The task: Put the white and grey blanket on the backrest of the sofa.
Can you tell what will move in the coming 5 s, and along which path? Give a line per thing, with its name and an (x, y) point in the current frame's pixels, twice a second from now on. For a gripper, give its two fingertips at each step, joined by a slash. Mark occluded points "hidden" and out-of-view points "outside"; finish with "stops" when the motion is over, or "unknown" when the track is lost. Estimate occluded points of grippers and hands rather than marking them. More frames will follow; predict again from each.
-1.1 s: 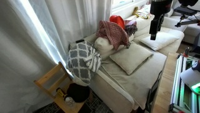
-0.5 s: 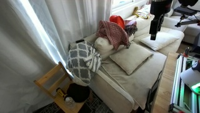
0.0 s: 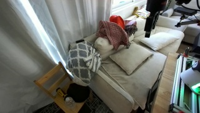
gripper: (152, 29)/(147, 37) (118, 19)/(113, 24) (108, 19)/(103, 23) (105, 17)/(101, 22) (95, 22)/(91, 27) (92, 28)/(90, 33) (91, 32)/(88, 36) (90, 39)/(87, 43) (89, 49)/(86, 52) (88, 52)/(86, 53) (86, 51)/(86, 52)

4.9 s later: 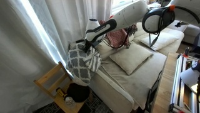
grey and white patterned blanket: (83, 63) (84, 56) (85, 49) (87, 41) (89, 34) (91, 33) (96, 29) (99, 28) (100, 30) (100, 32) (100, 32)
striped grey and white towel: (93, 60) (95, 49) (97, 37) (99, 26) (102, 15) (105, 15) (115, 12) (121, 46) (123, 57) stops
gripper: (86, 52)/(86, 52) (85, 38)/(84, 39) (90, 23)/(90, 24) (92, 9)/(91, 9) outside outside outside outside outside/(124, 1) outside outside

